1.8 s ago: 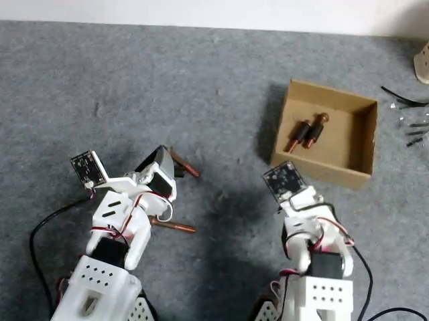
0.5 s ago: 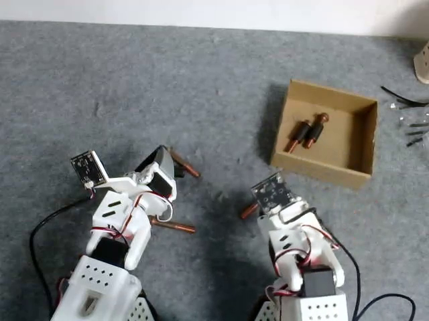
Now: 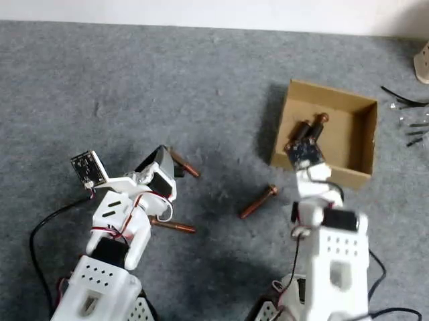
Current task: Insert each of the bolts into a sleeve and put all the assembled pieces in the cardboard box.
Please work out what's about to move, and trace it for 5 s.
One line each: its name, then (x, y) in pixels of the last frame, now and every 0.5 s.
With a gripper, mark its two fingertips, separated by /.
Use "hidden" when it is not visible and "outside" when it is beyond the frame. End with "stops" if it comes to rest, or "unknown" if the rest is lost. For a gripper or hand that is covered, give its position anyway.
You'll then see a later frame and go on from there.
left gripper: (160, 146)/(164, 146) (160, 146)/(164, 146) (160, 146)/(164, 146) (160, 146)/(164, 146) (160, 146)/(164, 146) (160, 146)/(164, 146) (161, 146)/(165, 147) (168, 150)/(172, 151) (175, 157)/(180, 158) (175, 160)/(179, 161) (171, 162)/(175, 162)
right gripper: (302, 209)/(320, 203) (311, 217)/(329, 212) (316, 221)/(333, 216) (310, 223)/(325, 217) (303, 226)/(316, 221) (301, 227)/(314, 222) (299, 212)/(312, 211) (294, 199)/(308, 198) (294, 195)/(310, 193) stops

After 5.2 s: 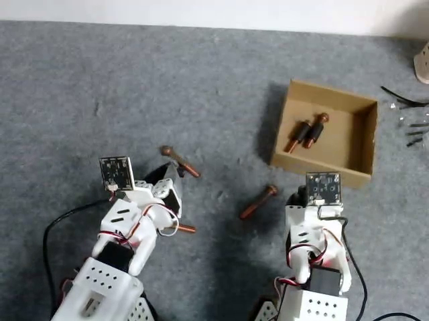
left gripper: (168, 162)/(173, 162) (168, 162)/(173, 162) (168, 162)/(173, 162) (168, 163)/(173, 164) (168, 163)/(173, 164) (168, 162)/(173, 163) (164, 162)/(173, 160) (161, 161)/(173, 158) (159, 161)/(174, 157) (162, 164)/(178, 158) (162, 166)/(179, 159)

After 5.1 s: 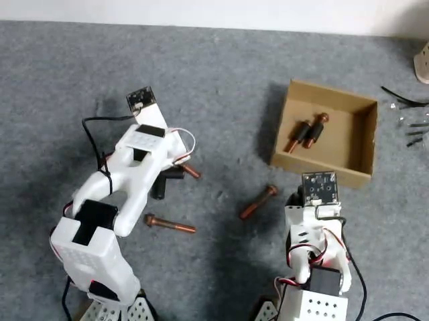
copper bolt: (180, 162) (172, 169) (171, 171) (170, 172) (170, 172) (170, 172) (170, 173) (169, 174) (168, 175) (163, 181) (160, 175)
black sleeve: (302, 195) (302, 195) (302, 195) (303, 193) (303, 192) (303, 192) (303, 192) (303, 192) (303, 192) (303, 192) (290, 174)
black sleeve: (172, 173) (161, 177) (159, 177) (158, 177) (158, 177) (158, 177) (158, 178) (157, 178) (156, 179) (151, 183) hidden
black sleeve: (159, 187) (156, 194) (156, 194) (156, 195) (156, 195) (156, 195) (155, 195) (154, 196) (153, 197) (149, 199) hidden
left gripper: (162, 166)/(179, 159) (165, 165)/(174, 162) (163, 166)/(172, 162) (163, 166)/(172, 162) (163, 166)/(172, 162) (163, 166)/(172, 162) (162, 166)/(171, 163) (162, 168)/(171, 165) (161, 169)/(170, 166) (156, 173)/(165, 171) (153, 165)/(164, 163)
right gripper: (294, 195)/(309, 193) (294, 195)/(309, 193) (294, 195)/(309, 193) (294, 193)/(309, 191) (294, 191)/(310, 189) (294, 191)/(310, 189) (294, 191)/(310, 189) (294, 191)/(310, 189) (294, 191)/(310, 189) (294, 191)/(310, 189) (281, 173)/(297, 169)

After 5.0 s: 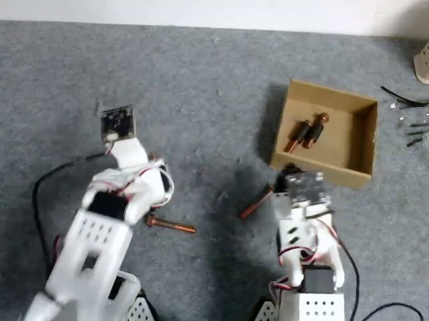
copper bolt: (160, 175) (146, 140) (166, 151) (185, 161) (193, 165) (193, 163) (194, 163) (196, 164) (195, 158) (199, 162) (193, 160)
black sleeve: (290, 174) (223, 181) (218, 184) (213, 187) (211, 188) (211, 188) (212, 188) (217, 185) (218, 187) (219, 188) (207, 196)
left gripper: (153, 165)/(164, 163) (133, 130)/(146, 126) (154, 140)/(167, 136) (175, 149)/(187, 146) (184, 151)/(196, 150) (184, 149)/(195, 148) (184, 148)/(196, 147) (187, 147)/(199, 147) (186, 142)/(197, 142) (189, 146)/(202, 146) (184, 145)/(195, 145)
right gripper: (281, 173)/(297, 169) (213, 183)/(228, 173) (208, 186)/(222, 174) (202, 189)/(216, 176) (200, 191)/(214, 177) (200, 191)/(214, 178) (201, 191)/(216, 177) (207, 189)/(221, 175) (208, 191)/(222, 177) (208, 191)/(223, 178) (197, 200)/(210, 186)

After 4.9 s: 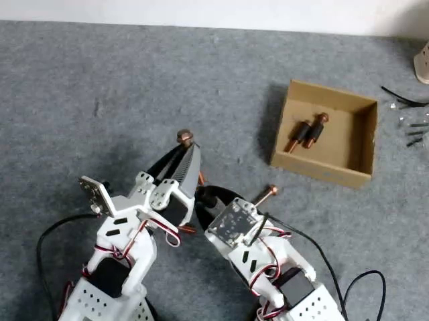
copper bolt: (193, 159) (194, 166) (198, 169) (200, 173) (202, 175) (198, 167) (195, 168) (193, 180) (188, 186) (183, 187) (184, 188)
black sleeve: (206, 197) (210, 194) (212, 199) (211, 201) (212, 201) (210, 204) (216, 202) (230, 191) (236, 187) (240, 186) (247, 183)
left gripper: (183, 144)/(195, 143) (186, 150)/(197, 150) (189, 153)/(200, 153) (192, 158)/(203, 158) (194, 161)/(205, 162) (191, 152)/(202, 153) (189, 152)/(200, 154) (190, 166)/(200, 167) (185, 175)/(195, 176) (180, 178)/(190, 179) (181, 178)/(190, 180)
right gripper: (196, 201)/(209, 187) (200, 197)/(214, 183) (202, 201)/(217, 189) (202, 204)/(215, 191) (202, 204)/(216, 191) (201, 207)/(215, 194) (207, 204)/(221, 193) (221, 194)/(236, 184) (227, 190)/(242, 180) (231, 188)/(246, 179) (239, 185)/(254, 177)

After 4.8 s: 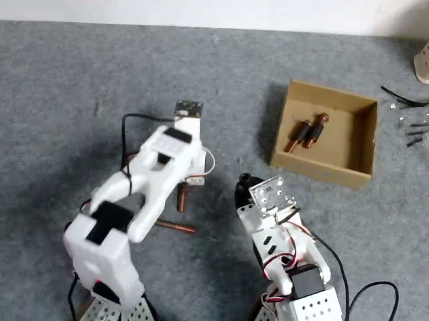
copper bolt: (184, 188) (184, 188) (182, 188) (180, 188) (181, 172) (174, 137) (186, 145) (205, 166) (208, 172) stops
black sleeve: (245, 184) (250, 183) (250, 182) (251, 181) (251, 176) (237, 180) (230, 185) (224, 190) stops
left gripper: (180, 178)/(190, 179) (181, 179)/(190, 181) (178, 177)/(188, 178) (175, 174)/(186, 175) (175, 163)/(188, 162) (162, 131)/(177, 128) (175, 140)/(190, 137) (196, 159)/(209, 158) (199, 165)/(212, 165) (197, 169)/(210, 169) (201, 168)/(214, 167)
right gripper: (237, 186)/(252, 177) (241, 185)/(257, 176) (241, 183)/(257, 175) (241, 182)/(257, 174) (241, 177)/(257, 169) (227, 181)/(242, 172) (220, 187)/(234, 177) (215, 193)/(229, 182) stops

